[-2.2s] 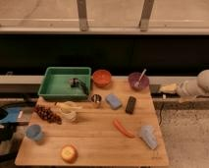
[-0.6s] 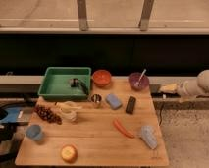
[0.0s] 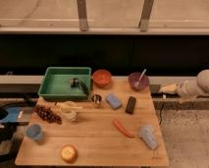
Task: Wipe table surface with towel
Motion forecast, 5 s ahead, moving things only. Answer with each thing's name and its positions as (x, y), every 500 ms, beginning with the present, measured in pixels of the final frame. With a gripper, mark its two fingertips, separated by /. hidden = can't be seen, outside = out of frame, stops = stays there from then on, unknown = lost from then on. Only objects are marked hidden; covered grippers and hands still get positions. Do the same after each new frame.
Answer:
robot's right gripper: (163, 90)/(181, 100) (161, 104)/(181, 113) (158, 114)/(179, 122) (151, 122)/(173, 127) (147, 125)/(170, 129) (144, 126)/(166, 129) (141, 128)/(163, 129) (140, 129)/(161, 130) (140, 131)/(161, 132) (139, 133)/(158, 134) (145, 134)/(151, 134)

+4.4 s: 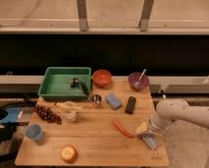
blue-gray towel: (149, 137) (150, 135) (151, 134) (150, 132) (146, 129) (145, 133) (151, 136) (149, 125) (147, 130) (149, 135) (147, 127)
robot's right gripper: (139, 133)/(159, 134) (143, 134)/(153, 134) (149, 133)/(150, 133) (152, 126)/(153, 126) (145, 121)/(146, 121) (145, 129)/(146, 129) (154, 129)/(155, 129) (150, 119)/(151, 119) (143, 126)/(144, 126) (148, 131)/(149, 131) (147, 119)/(149, 119)

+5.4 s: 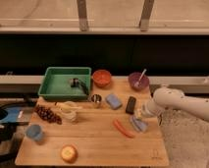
blue-gray towel: (139, 124) (140, 134) (149, 137) (145, 135) (141, 133) (143, 136) (148, 131) (147, 122) (144, 126) (143, 137) (146, 141)
robot's right gripper: (139, 117)/(140, 117) (140, 128)/(141, 128) (149, 131)/(150, 131) (147, 116)/(148, 116) (141, 118)/(142, 118) (142, 131)/(143, 131) (148, 127)/(150, 127) (148, 113)/(149, 113) (143, 118)/(145, 118) (142, 133)/(144, 133) (148, 131)/(149, 131)

